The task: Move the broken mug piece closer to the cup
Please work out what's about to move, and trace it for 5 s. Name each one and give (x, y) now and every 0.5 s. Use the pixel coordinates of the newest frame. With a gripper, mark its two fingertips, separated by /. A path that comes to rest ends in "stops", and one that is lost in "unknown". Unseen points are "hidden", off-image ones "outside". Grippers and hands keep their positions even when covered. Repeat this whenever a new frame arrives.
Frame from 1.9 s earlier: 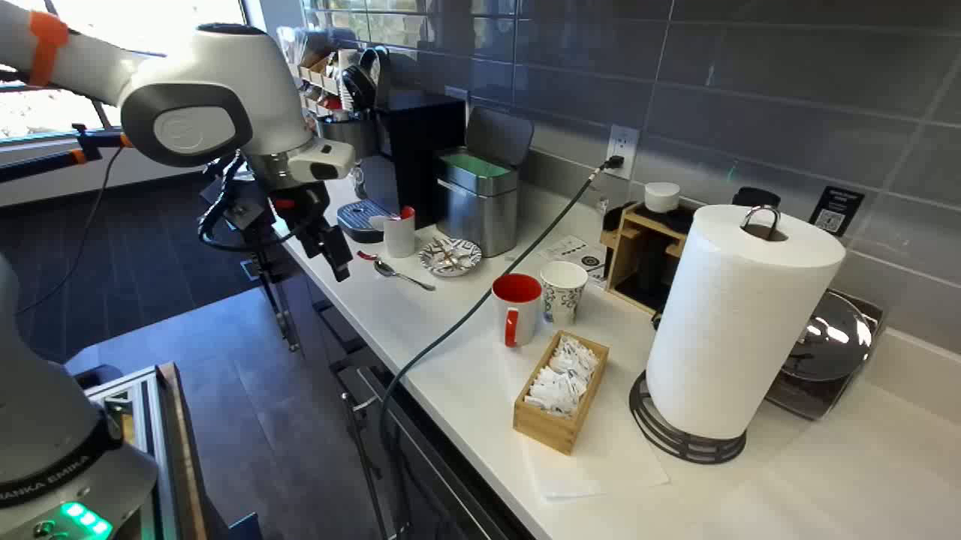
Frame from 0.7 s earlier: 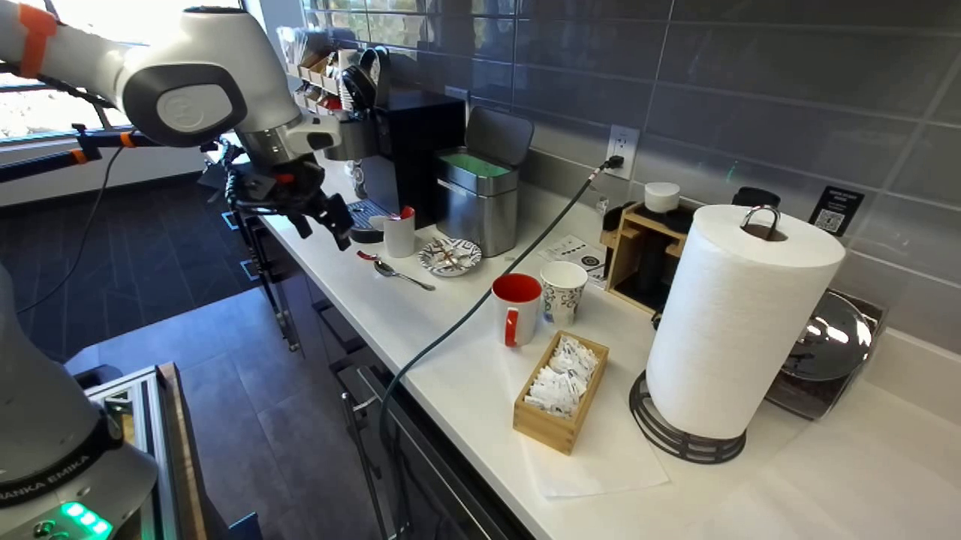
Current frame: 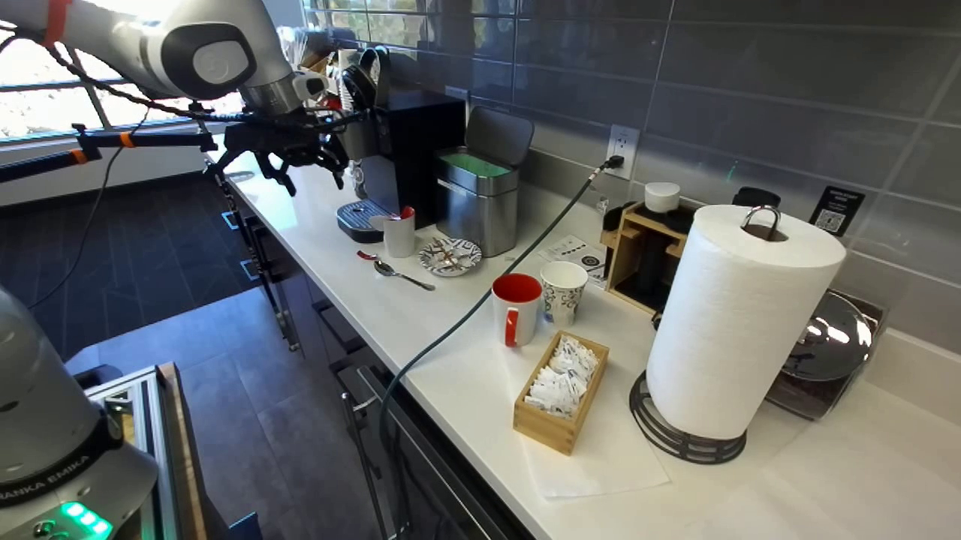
white broken mug piece: (386, 222) (386, 222) (386, 222) (386, 222) (386, 222) (386, 222) (386, 222) (386, 221) (387, 218) (388, 211) (396, 186)
gripper: (340, 188)/(296, 194) (346, 188)/(302, 195) (346, 185)/(307, 201) (362, 187)/(332, 208) (378, 191)/(354, 212) (383, 192)/(361, 214) (384, 207)/(365, 225) (379, 219)/(370, 228) (376, 222)/(374, 224) (377, 213)/(375, 215) (387, 187)/(385, 190)

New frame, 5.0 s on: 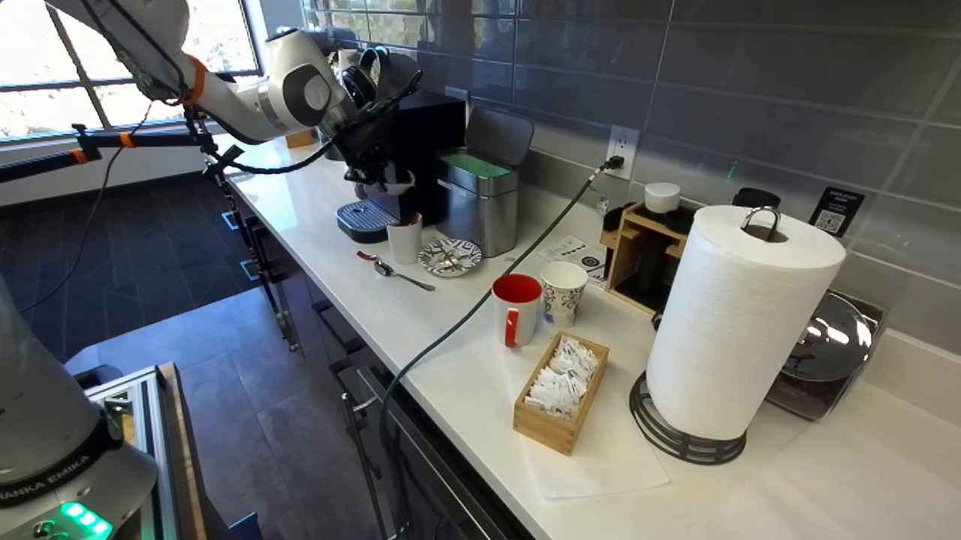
white broken mug piece: (396, 186) (438, 199) (462, 216) (477, 233) (493, 247) (511, 256) (518, 264) (519, 270) stops
gripper: (387, 187)/(385, 190) (431, 189)/(428, 191) (444, 222)/(440, 224) (452, 226)/(449, 228) (491, 239)/(487, 240) (506, 246)/(502, 247) (513, 256)/(509, 257) stops

